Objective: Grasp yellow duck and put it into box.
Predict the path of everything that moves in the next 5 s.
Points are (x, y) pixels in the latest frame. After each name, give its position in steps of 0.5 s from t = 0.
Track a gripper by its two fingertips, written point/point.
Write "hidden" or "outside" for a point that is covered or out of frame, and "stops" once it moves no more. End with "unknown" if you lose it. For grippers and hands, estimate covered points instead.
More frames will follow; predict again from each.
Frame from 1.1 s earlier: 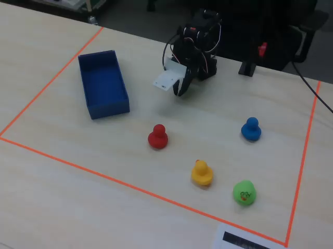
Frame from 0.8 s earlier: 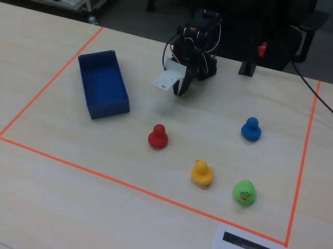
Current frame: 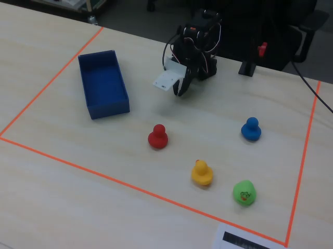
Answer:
yellow rubber duck: (202, 174) (202, 174) (202, 174) (202, 174) (202, 174) (202, 174) (202, 174) (202, 174) (202, 174) (199, 173) (177, 152)
gripper: (178, 97)/(178, 97) (178, 97)/(178, 97) (178, 97)/(178, 97) (174, 98)/(179, 100) (172, 93)/(191, 99) (189, 123)/(209, 131) (194, 148)/(214, 157) (192, 157)/(211, 167) (194, 163)/(213, 174) (194, 171)/(205, 177) (167, 149)/(169, 150)

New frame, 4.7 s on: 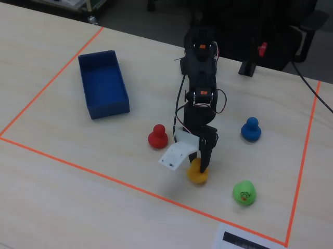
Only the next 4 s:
yellow rubber duck: (198, 172) (163, 138) (129, 105) (94, 72) (100, 78) (103, 81) stops
gripper: (195, 171)/(198, 173) (117, 111)/(119, 112) (88, 73)/(89, 75) (94, 72)/(95, 74) (99, 75)/(101, 84) (92, 63)/(91, 72) (166, 100)/(176, 106) (175, 97)/(179, 99) (172, 95)/(180, 101)

